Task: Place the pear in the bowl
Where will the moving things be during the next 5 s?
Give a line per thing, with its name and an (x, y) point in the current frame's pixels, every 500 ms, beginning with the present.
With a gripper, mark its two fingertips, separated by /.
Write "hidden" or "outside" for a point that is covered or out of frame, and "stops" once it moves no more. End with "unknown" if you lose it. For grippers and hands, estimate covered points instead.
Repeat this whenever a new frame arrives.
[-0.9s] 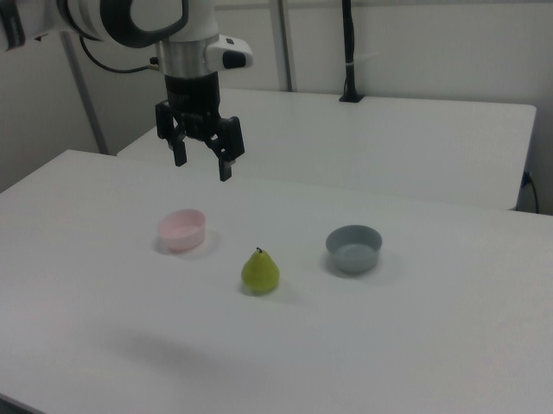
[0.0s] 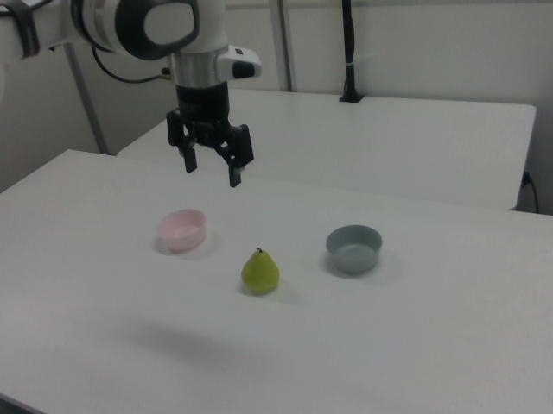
green pear: (260, 273) (260, 273) (260, 273) (260, 273) (261, 271) (256, 257) (242, 223) (223, 220) (203, 223) (183, 226) (180, 226)
gripper: (235, 185)/(195, 172) (261, 214)/(223, 205) (270, 250)/(233, 244) (275, 269)/(238, 266) (271, 274)/(244, 271) (273, 262)/(248, 260) (255, 228)/(230, 225) (208, 200)/(184, 197) (187, 210)/(165, 208) (186, 224)/(163, 222) (193, 198)/(160, 195)

